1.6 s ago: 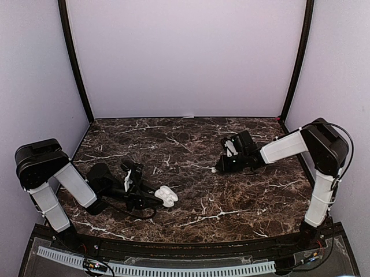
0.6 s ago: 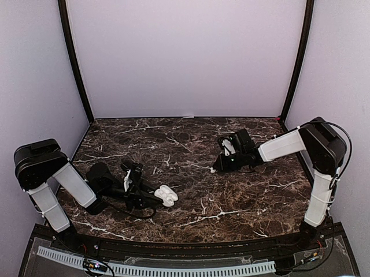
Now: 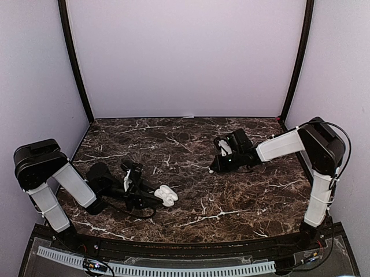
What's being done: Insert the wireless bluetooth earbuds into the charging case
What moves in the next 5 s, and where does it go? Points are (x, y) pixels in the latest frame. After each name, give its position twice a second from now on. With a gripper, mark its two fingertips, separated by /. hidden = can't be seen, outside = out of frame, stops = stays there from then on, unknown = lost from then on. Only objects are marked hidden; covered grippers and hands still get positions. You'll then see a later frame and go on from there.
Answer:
white earbud: (211, 170) (204, 175) (197, 179) (184, 187) (171, 192) (163, 193) stops
robot's right gripper: (211, 168)/(212, 168) (211, 162)/(211, 162) (201, 170)/(201, 170) (184, 186)/(184, 186) (172, 191)/(172, 191) (165, 192)/(165, 191) (162, 191)/(162, 191) (166, 192)/(167, 192) (166, 193)/(166, 192) (163, 193)/(163, 192) (162, 195)/(164, 190)

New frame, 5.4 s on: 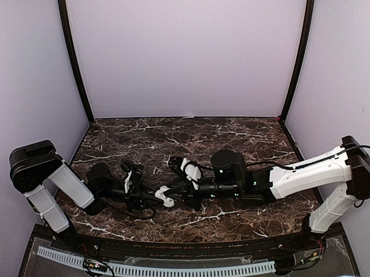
white charging case: (166, 197) (166, 197) (166, 197) (166, 197) (166, 198) (165, 199) (168, 187) (171, 180) (171, 181) stops
robot's left gripper: (164, 196)/(163, 201) (164, 196)/(163, 201) (164, 197)/(163, 202) (164, 197)/(163, 202) (164, 197)/(163, 202) (164, 197)/(163, 202) (171, 175)/(172, 179) (169, 180)/(172, 182) (160, 178)/(175, 185) (126, 154)/(144, 158) (83, 150)/(104, 150)
robot's right gripper: (164, 194)/(167, 187) (169, 189)/(169, 189) (166, 195)/(166, 195) (175, 187)/(175, 187) (172, 197)/(172, 197) (177, 189)/(177, 189) (219, 161)/(219, 161) (228, 162)/(228, 162) (231, 161)/(231, 161) (235, 157)/(258, 151) (269, 151)/(286, 149)

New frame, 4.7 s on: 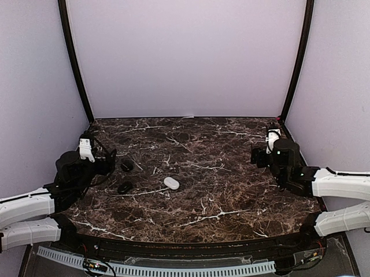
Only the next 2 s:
robot's left gripper: (97, 149)/(116, 151) (78, 151)/(98, 151) (80, 147)/(99, 147) (85, 142)/(103, 144) (83, 148)/(102, 148)
robot's right gripper: (253, 145)/(274, 142) (275, 152)/(292, 150) (279, 148)/(294, 148) (277, 143)/(297, 143) (277, 143)/(297, 143)

